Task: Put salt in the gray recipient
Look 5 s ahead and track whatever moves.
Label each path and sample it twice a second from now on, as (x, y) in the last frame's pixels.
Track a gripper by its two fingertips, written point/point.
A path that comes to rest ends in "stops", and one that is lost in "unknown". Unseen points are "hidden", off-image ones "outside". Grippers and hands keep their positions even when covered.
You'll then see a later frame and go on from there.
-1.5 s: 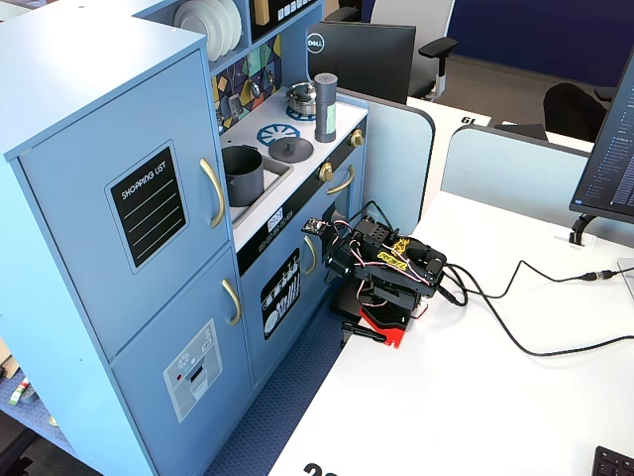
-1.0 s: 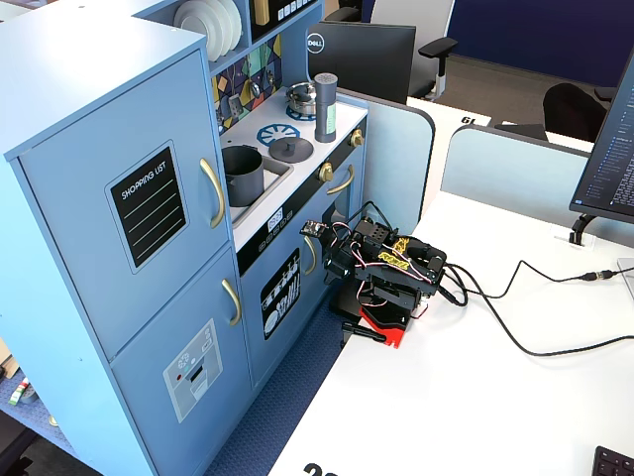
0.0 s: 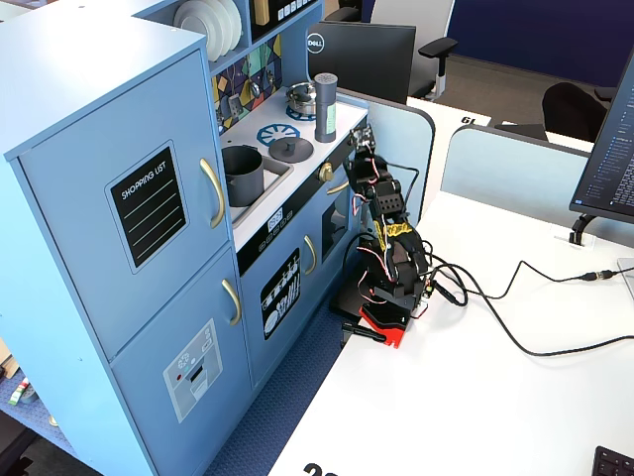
gray cylindrical salt shaker: (326, 107) (326, 107) (326, 107) (326, 107) (326, 107) (326, 107) (321, 106) (292, 88) (245, 111) (234, 120) (232, 126)
black robot gripper: (344, 165)/(354, 164) (328, 143)/(347, 141) (311, 121)/(341, 118) (306, 115)/(337, 109) (303, 110)/(331, 104) (304, 106)/(328, 101) (304, 104)/(326, 100) (272, 81)/(298, 82) (225, 100)/(249, 104) (216, 102)/(232, 117) (217, 101)/(223, 129)

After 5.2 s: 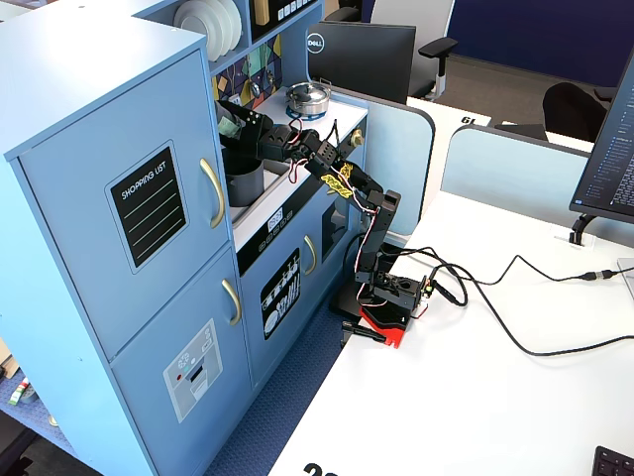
gray cylindrical salt shaker: (231, 128) (231, 131) (233, 134) (232, 134) (229, 133) (230, 137) (248, 129) (277, 115) (307, 100) (322, 98) (326, 104)
black robot gripper: (217, 100)/(220, 134) (219, 105)/(220, 138) (222, 110)/(220, 141) (222, 110)/(220, 142) (218, 108)/(218, 141) (219, 112)/(219, 144) (235, 109)/(240, 134) (263, 102)/(275, 115) (290, 94)/(310, 96) (304, 95)/(327, 92) (309, 101)/(331, 98)

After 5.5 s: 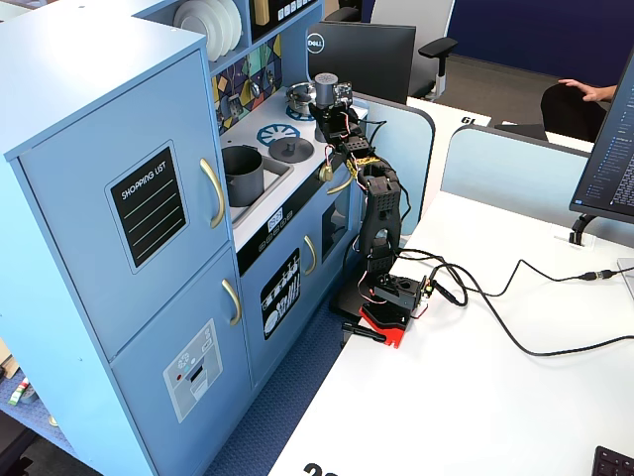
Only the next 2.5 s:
black robot gripper: (308, 104)/(331, 101) (307, 111)/(334, 106) (311, 142)/(337, 137) (319, 197)/(335, 195) (323, 244)/(332, 243) (326, 283)/(330, 282)

